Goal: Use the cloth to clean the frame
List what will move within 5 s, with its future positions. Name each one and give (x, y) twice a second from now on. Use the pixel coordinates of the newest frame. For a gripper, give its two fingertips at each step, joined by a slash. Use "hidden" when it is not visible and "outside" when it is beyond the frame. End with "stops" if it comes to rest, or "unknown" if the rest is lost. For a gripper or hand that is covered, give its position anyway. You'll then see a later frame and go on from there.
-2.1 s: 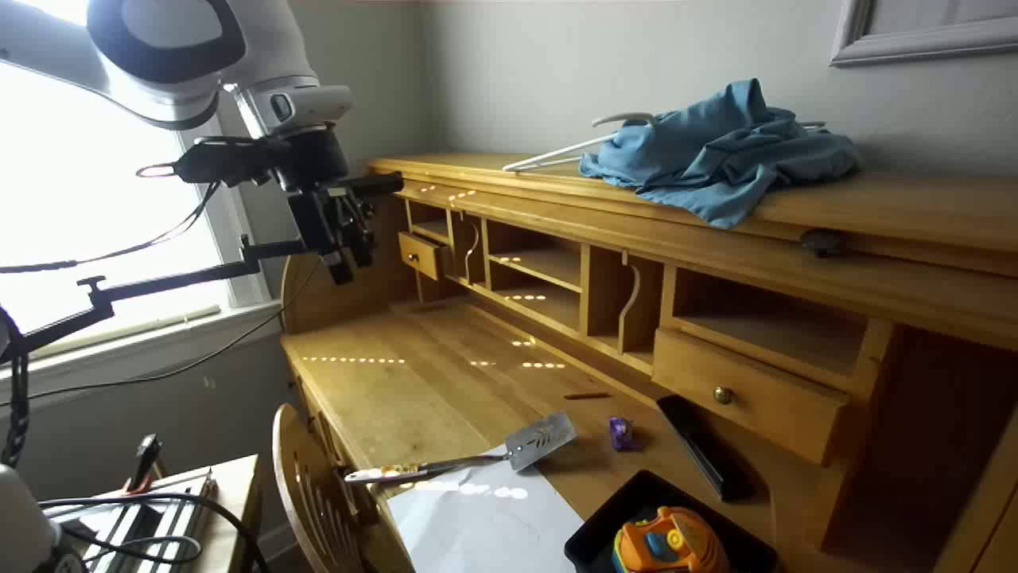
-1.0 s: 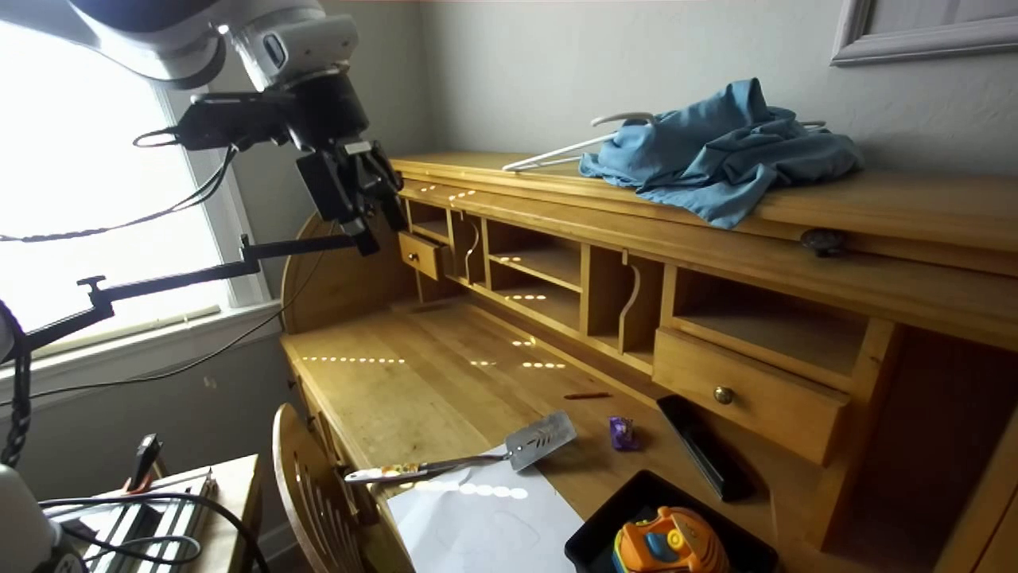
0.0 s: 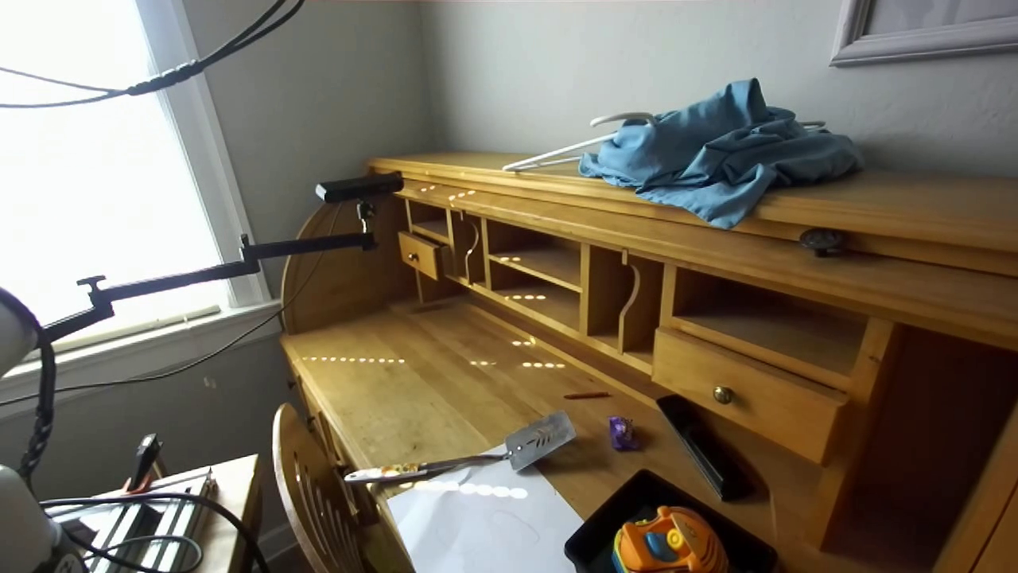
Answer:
blue cloth: (719, 154) (719, 154) (719, 154) (719, 154) (719, 154) (719, 155) (718, 155) (721, 154) (780, 123) (839, 92) (869, 88)
white clothes hanger: (655, 143) (655, 143) (655, 143) (655, 143) (655, 143) (655, 143) (654, 142) (655, 141) (675, 127) (696, 113) (707, 135)
gripper: outside outside (671, 48)/outside (676, 89)/(699, 39) (715, 105)/(732, 52) (742, 179)/(748, 121) (726, 171)/(725, 120) (732, 167)/(732, 143) (742, 161)/(742, 157) (840, 34)/(838, 31) outside

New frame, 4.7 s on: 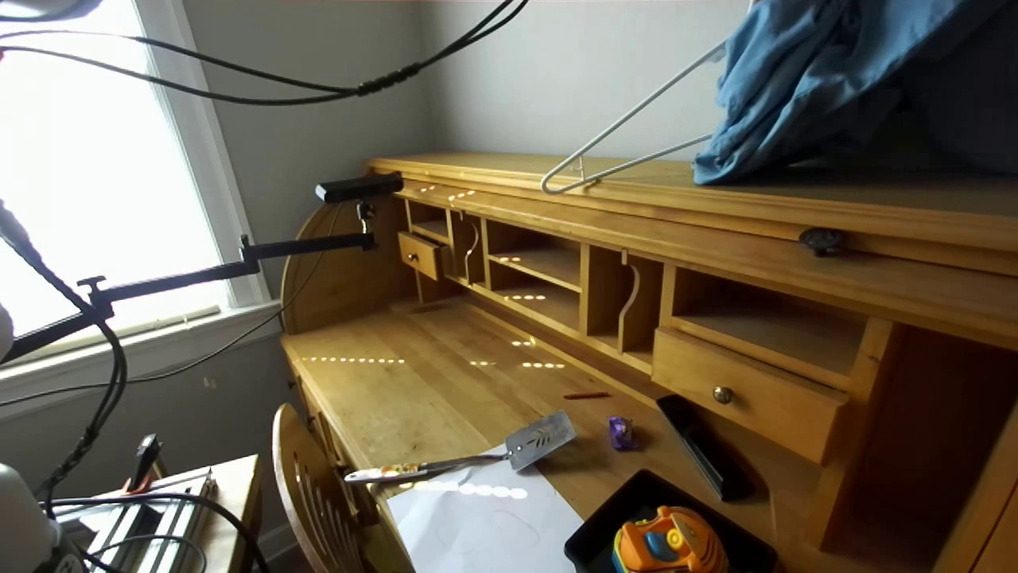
blue cloth: (864, 83) (872, 91) (877, 102) (857, 125) (848, 142) (882, 111) (901, 83) (912, 53) (882, 40) (825, 50) (883, 45)
white clothes hanger: (705, 107) (708, 149) (707, 187) (680, 191) (666, 196) (693, 193) stops
gripper: outside outside (870, 34)/(869, 32) (773, 164)/(773, 161) (744, 166)/(744, 162) (864, 71)/(864, 67) outside outside outside outside outside

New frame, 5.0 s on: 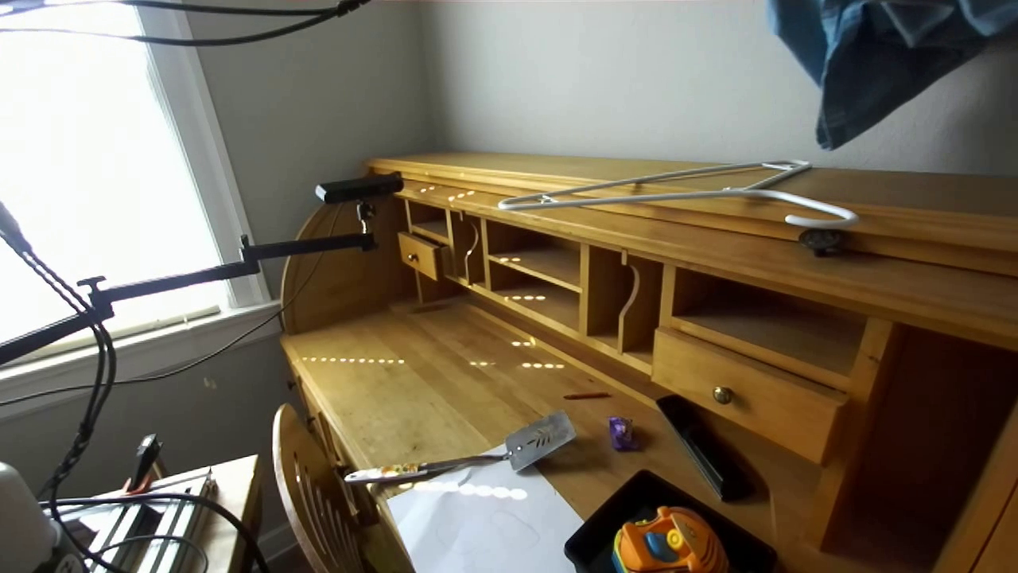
blue cloth: (883, 45) (890, 55) (900, 53) (879, 27) (903, 45) (948, 43) (999, 32) (911, 59) (746, 62) (791, 55) (914, 49)

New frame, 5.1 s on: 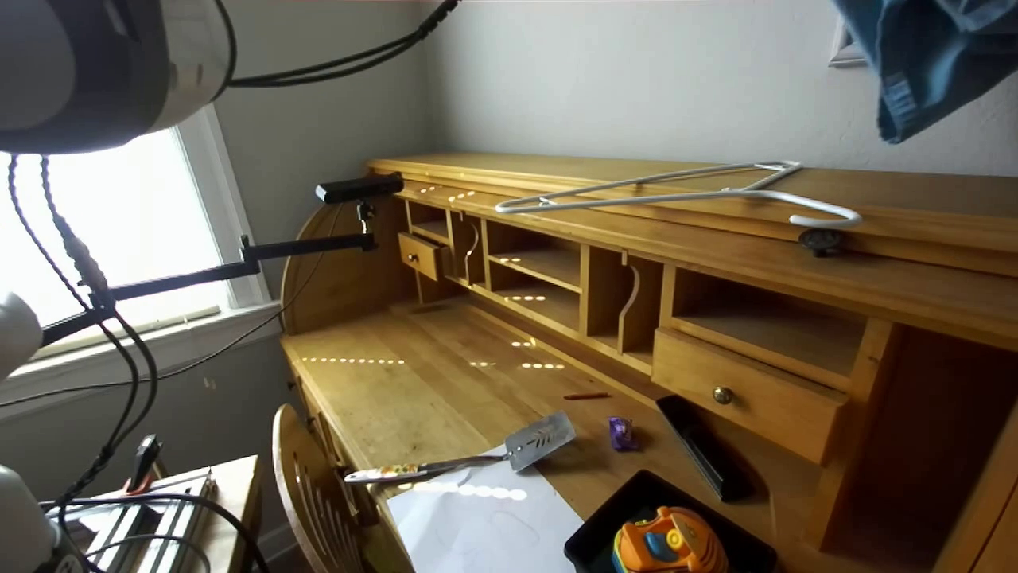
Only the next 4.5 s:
blue cloth: (931, 48) (807, 56) (843, 65) (919, 74) (947, 85) (905, 99) (894, 105) (897, 112) stops
gripper: outside outside outside outside outside outside (926, 21)/outside outside outside outside

